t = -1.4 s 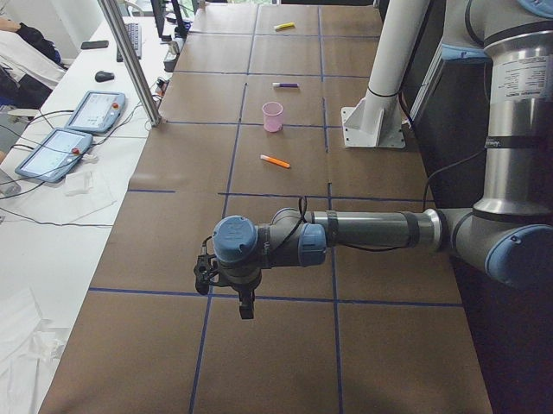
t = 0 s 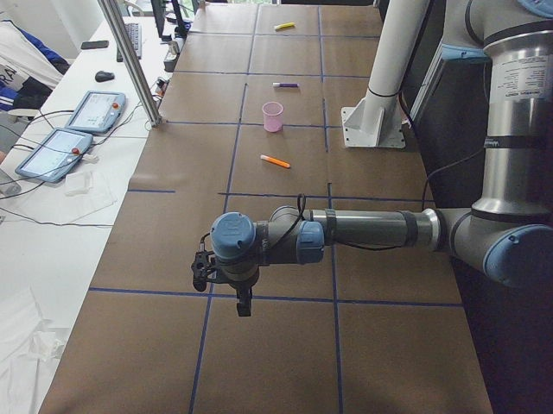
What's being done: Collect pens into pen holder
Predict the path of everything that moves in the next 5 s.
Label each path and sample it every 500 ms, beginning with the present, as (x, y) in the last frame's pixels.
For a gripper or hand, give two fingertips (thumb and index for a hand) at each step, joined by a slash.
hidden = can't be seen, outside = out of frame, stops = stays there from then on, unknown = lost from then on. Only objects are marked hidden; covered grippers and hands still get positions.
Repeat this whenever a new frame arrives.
green pen: hidden hidden (252, 235) (252, 235) (252, 235) (252, 235) (252, 235) (252, 235) (251, 232) (246, 212) (241, 192)
robot's left gripper: (247, 307)/(248, 274) (239, 285)/(243, 254) (233, 241)/(238, 216) (239, 230)/(243, 208) (241, 238)/(245, 217) (237, 245)/(241, 225) (236, 249)/(240, 228) (235, 246)/(239, 227) (236, 244)/(239, 229) (237, 239)/(238, 235) (232, 215)/(233, 212)

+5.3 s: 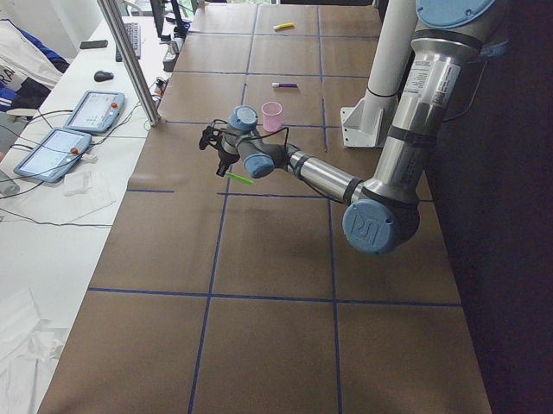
green pen: (238, 178) (252, 135) (264, 100) (266, 94) (267, 89) (262, 95) (263, 100) (266, 106) (272, 113) stops
green-handled reacher stick: hidden hidden (10, 71) (21, 82) (31, 90) (31, 77) (32, 64) (34, 51) (41, 42) (38, 44) (35, 47)
hand on the left: outside outside outside outside (20, 69)/(18, 73) (26, 52)/(23, 57) (30, 54)/(32, 58) (34, 55)/(38, 59) (34, 54)/(39, 59) (35, 58)/(40, 62) (36, 61)/(41, 65)
hand on the right: outside outside (43, 87)/(41, 94) (36, 85)/(36, 92) (31, 82)/(34, 89) (47, 72)/(53, 76) (38, 52)/(39, 51) (31, 32)/(28, 27) (29, 19)/(25, 11) (31, 21)/(27, 15) (33, 24)/(29, 19)
robot's left gripper: (222, 176)/(223, 172) (230, 116)/(232, 113) (253, 89)/(254, 86) (257, 80)/(259, 76) (252, 79)/(253, 75) (247, 86)/(248, 83) (247, 92)/(248, 89) (247, 95)/(253, 85) (248, 92)/(255, 80) (249, 90)/(256, 78) (241, 89)/(250, 77)

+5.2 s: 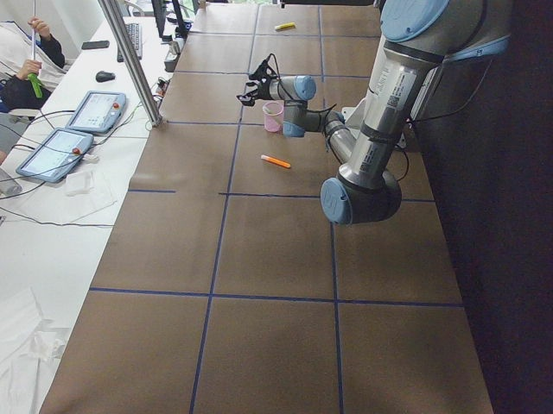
yellow pen: (284, 26) (284, 26) (284, 26) (284, 26) (284, 26) (282, 25) (280, 24) (277, 23) (266, 16) (256, 22) (254, 40)
green-handled reacher stick: (35, 47) (28, 47) (22, 47) (21, 48) (22, 48) (19, 46) (15, 43) (11, 40) (4, 33) hidden hidden
hand on the left: (36, 62)/(41, 66) (33, 62)/(39, 66) (31, 62)/(37, 66) (32, 59)/(38, 64) (33, 55)/(39, 60) (29, 50)/(36, 56) (23, 45)/(30, 51) (16, 39)/(25, 46) (17, 37)/(25, 44) (13, 34)/(20, 39) (11, 32)/(19, 37)
hand on the right: (34, 25)/(29, 21) (23, 25)/(18, 22) (13, 26)/(6, 22) (9, 30)/(3, 26) (7, 35)/(1, 29) outside outside outside outside outside outside
robot's left gripper: (238, 98)/(246, 86) (240, 129)/(249, 117) (252, 134)/(258, 120) (257, 134)/(262, 120) (257, 133)/(262, 120) (257, 133)/(262, 120) (257, 133)/(262, 120) (257, 135)/(263, 122) (264, 148)/(270, 134) (263, 159)/(270, 145) (261, 164)/(268, 150)
robot's right gripper: (282, 9)/(281, 3) (281, 19)/(278, 12) (281, 24)/(278, 17) (278, 28)/(275, 21) (278, 30)/(275, 24) (278, 30)/(276, 27) (278, 30)/(277, 29) (270, 26)/(269, 25) (256, 14)/(255, 14) (245, 17)/(245, 17) (243, 34)/(243, 34)

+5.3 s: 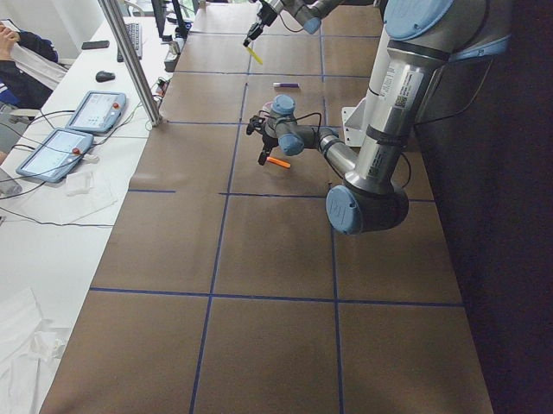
yellow pen: (254, 54) (259, 67) (264, 80) (268, 91) hidden hidden hidden hidden hidden hidden hidden
robot's right gripper: (244, 46)/(243, 46) (253, 65)/(252, 64) (261, 79)/(260, 78) (260, 86)/(259, 85) (263, 92)/(261, 87) (268, 92)/(263, 85) (265, 87)/(261, 79) (261, 76)/(259, 68) (259, 71)/(258, 64) (257, 67)/(256, 60) (256, 64)/(255, 58)

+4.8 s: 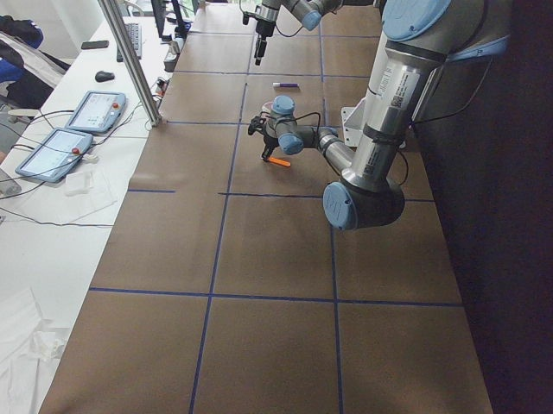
orange pen: (276, 160) (274, 138) (272, 115) hidden hidden hidden (257, 91) (257, 94) (261, 98) (267, 105) (271, 110)
hand on the left: outside outside (10, 35)/(4, 36) (22, 51)/(18, 55) (34, 68)/(34, 76) outside outside outside outside outside outside
hand on the right: outside outside outside outside (44, 72)/(43, 80) (46, 78)/(45, 86) (48, 86)/(47, 94) stops
robot's left gripper: (266, 161)/(268, 157) (263, 147)/(265, 144) (259, 113)/(260, 110) (254, 84)/(256, 81) (251, 87)/(254, 84) (255, 85)/(257, 82) (253, 89)/(255, 85) (251, 93)/(253, 90) (254, 95)/(256, 92) (255, 99)/(261, 89) (252, 97)/(263, 79)
robot's right gripper: (257, 65)/(256, 59) (254, 61)/(255, 54) (257, 58)/(258, 50) (260, 59)/(262, 50) (260, 59)/(263, 51) (261, 60)/(263, 51) (261, 60)/(263, 52) (262, 61)/(264, 52) (261, 61)/(264, 52) (261, 61)/(264, 52) (265, 66)/(267, 57)

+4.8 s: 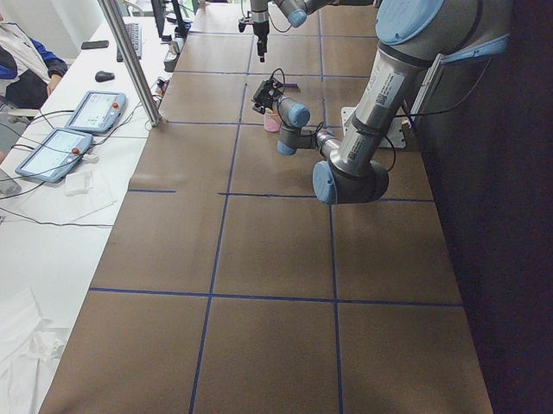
purple pen: (285, 85) (285, 85) (285, 85) (285, 85) (285, 85) (285, 85) (283, 83) (274, 75) (266, 67) (266, 74) (267, 84)
green-handled reacher stick: hidden hidden hidden hidden hidden hidden hidden hidden (22, 19) (28, 25) (35, 32)
hand on the left: outside outside outside outside outside outside outside outside (29, 46)/(35, 49) (34, 51)/(41, 55) (40, 58)/(47, 63)
hand on the right: (48, 86)/(48, 95) (49, 86)/(48, 94) (49, 86)/(48, 94) (49, 85)/(48, 93) (50, 85)/(49, 92) (50, 85)/(49, 92) (48, 77)/(47, 82) (42, 53)/(41, 51) (36, 30)/(34, 21) (36, 23)/(34, 14) (37, 21)/(36, 12)
robot's left gripper: (253, 100)/(264, 82) (248, 92)/(259, 73) (241, 93)/(252, 75) (239, 97)/(251, 78) (239, 99)/(250, 80) (237, 101)/(249, 82) (237, 103)/(248, 84) (230, 127)/(240, 107) (224, 161)/(235, 140) (222, 181)/(234, 161) (222, 189)/(234, 169)
robot's right gripper: (263, 63)/(265, 54) (268, 73)/(270, 64) (272, 85)/(275, 75) (277, 87)/(279, 77) (278, 89)/(280, 80) (279, 89)/(280, 84) (279, 87)/(279, 85) (274, 77)/(274, 76) (258, 65)/(258, 64) (261, 71)/(260, 70) (264, 80)/(263, 78)

